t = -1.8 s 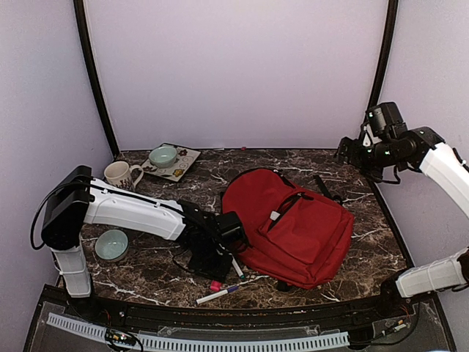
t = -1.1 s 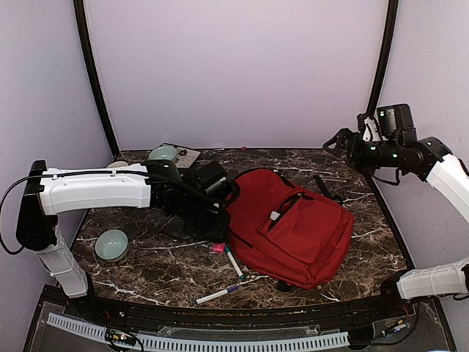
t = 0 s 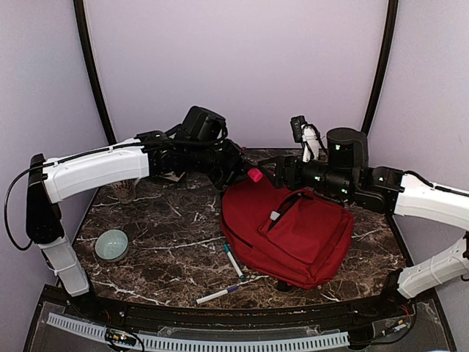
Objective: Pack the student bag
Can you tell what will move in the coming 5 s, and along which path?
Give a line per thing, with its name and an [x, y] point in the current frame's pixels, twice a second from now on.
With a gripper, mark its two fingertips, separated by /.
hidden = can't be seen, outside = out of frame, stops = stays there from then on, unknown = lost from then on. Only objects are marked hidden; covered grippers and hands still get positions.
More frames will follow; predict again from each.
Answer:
black highlighter with pink cap: [244, 166] [249, 162] [249, 157] [250, 153] [253, 149] [262, 146] [283, 142] [284, 154] [284, 160] [283, 161] [281, 165]
small pink piece: hidden hidden hidden hidden [267, 155] [278, 152] [307, 150] [311, 157] [310, 162] [310, 169] [315, 218]
robot's left gripper: [249, 174]/[254, 166] [251, 166]/[255, 157] [254, 161]/[257, 152] [257, 158]/[260, 149] [256, 159]/[260, 145] [244, 165]/[256, 134] [239, 153]/[248, 138] [251, 154]/[254, 148] [258, 159]/[259, 155] [261, 158]/[261, 157] [260, 162]/[261, 160]
robot's right gripper: [259, 165]/[280, 161] [251, 164]/[273, 160] [247, 164]/[269, 160] [261, 154]/[264, 154] [261, 153]/[263, 153] [268, 144]/[270, 144] [306, 140]/[307, 141] [302, 160]/[302, 161] [302, 163]/[301, 164] [301, 164]/[300, 165] [301, 165]/[305, 168]

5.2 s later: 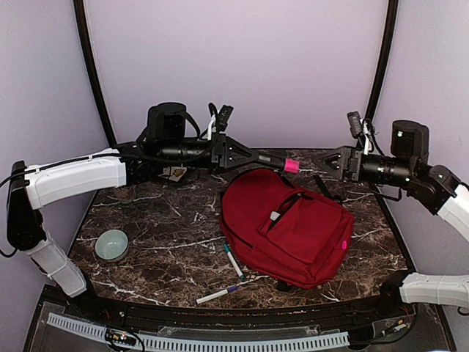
black highlighter with pink cap: [275, 161] [274, 172] [273, 183] [270, 193] [270, 200] [277, 208] [284, 216] hidden hidden hidden hidden
small pink piece: [344, 244] [360, 259] [369, 268] stops
robot's left gripper: [256, 159]/[257, 158] [258, 170]/[260, 170] [261, 178]/[263, 177] [258, 187]/[260, 187] [258, 193]/[260, 192] [269, 206]/[271, 206] [280, 215]/[282, 215] [283, 218]/[289, 218] [274, 206]/[290, 207] [221, 187]/[250, 190] [157, 190]/[187, 188]
robot's right gripper: [313, 160]/[325, 162] [338, 158]/[357, 161] [347, 163]/[369, 167] [348, 163]/[370, 168] [348, 162]/[371, 168] [358, 144]/[378, 156] [352, 140]/[371, 155] [346, 145]/[363, 161] [340, 152]/[357, 165] [317, 165]/[334, 166] [258, 233]/[269, 211]

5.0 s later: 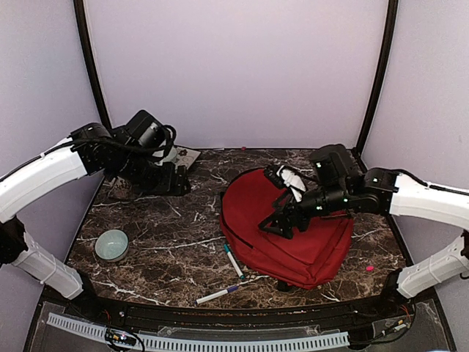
white marker with purple cap: [218, 294] [218, 294] [218, 294] [218, 294] [221, 294] [232, 279] [249, 245] [266, 211] [274, 192] [269, 195] [267, 196]
robot's left gripper: [160, 190]/[190, 189] [147, 184]/[175, 180] [146, 186]/[174, 183] [138, 189]/[165, 185] [136, 194]/[163, 190] [141, 197]/[167, 193] [159, 186]/[181, 181] [184, 172]/[200, 166] [214, 171]/[221, 165] [238, 180]/[239, 174] [245, 179]/[245, 174]
robot's right gripper: [260, 227]/[272, 207] [247, 284]/[248, 253] [235, 294]/[233, 270] [226, 299]/[224, 286] [226, 297]/[226, 294] [228, 284]/[228, 282] [238, 231]/[239, 228] [267, 201]/[269, 199] [282, 202]/[282, 201] [277, 202]/[277, 201] [274, 203]/[274, 202]

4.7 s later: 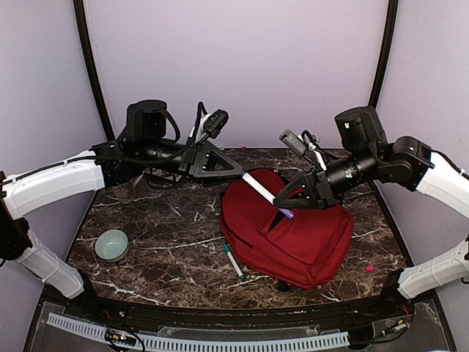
white marker with purple cap: [267, 195] [267, 197] [270, 192] [278, 181] [275, 186] [276, 194] [287, 209] [297, 219] [297, 219] [294, 219] [293, 220]
robot's left gripper: [241, 177]/[241, 171] [249, 183]/[249, 182] [253, 180]/[253, 178] [268, 173]/[270, 172] [266, 181]/[269, 181] [267, 186]/[269, 185] [282, 206]/[285, 205] [289, 212]/[292, 211] [290, 215]/[301, 210] [271, 201]/[296, 197] [270, 202]/[297, 207]
robot's right gripper: [275, 203]/[275, 202] [274, 205]/[274, 204] [275, 199]/[286, 189] [311, 179]/[335, 172] [329, 181]/[356, 175] [326, 184]/[353, 177] [328, 183]/[355, 177] [330, 183]/[356, 179] [333, 184]/[358, 181] [323, 186]/[349, 180] [311, 184]/[337, 177]

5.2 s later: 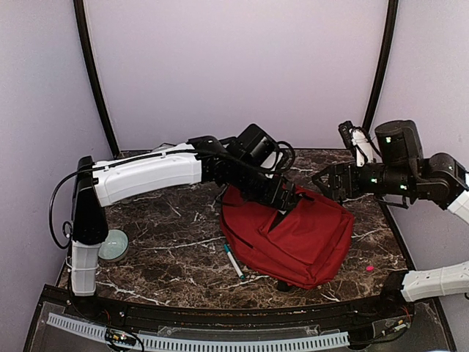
white marker with teal cap: [234, 262] [234, 262] [234, 262] [234, 262] [234, 262] [234, 262] hidden hidden [224, 262] [216, 249] [231, 227]
robot's left gripper: [269, 199]/[296, 206] [282, 204]/[306, 211] [295, 209]/[319, 217] [246, 181]/[278, 189] [171, 208]/[203, 205] [151, 217]/[182, 209] [148, 218]/[180, 210] [149, 216]/[181, 208] [151, 216]/[183, 208] [158, 203]/[185, 193] [168, 183]/[188, 175]
robot's right gripper: [313, 178]/[339, 172] [322, 175]/[347, 171] [318, 181]/[344, 176] [309, 182]/[334, 175] [272, 206]/[293, 194] [242, 248]/[260, 230] [233, 276]/[241, 266] [239, 279]/[244, 273] [240, 275]/[242, 273] [233, 264]/[235, 262] [239, 234]/[241, 232]

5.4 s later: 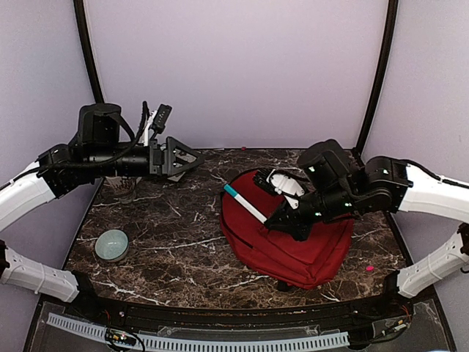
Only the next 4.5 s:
white marker with teal cap: [247, 205] [258, 203] [261, 202] [260, 201] [270, 189] [276, 184] [275, 190] [275, 191] [284, 204] [294, 219]
robot's left gripper: [190, 165]/[203, 159] [226, 162]/[234, 157] [242, 175]/[246, 171] [244, 177]/[245, 177] [251, 171]/[252, 171] [269, 166]/[272, 166] [268, 177]/[271, 177] [268, 179]/[270, 178] [278, 195]/[280, 194] [288, 208]/[290, 207]
robot's right gripper: [265, 225]/[267, 223] [279, 226]/[280, 224] [276, 222]/[277, 220] [275, 220]/[276, 218] [279, 204]/[298, 190] [302, 180]/[324, 175] [321, 181]/[343, 180] [324, 182]/[345, 182] stops

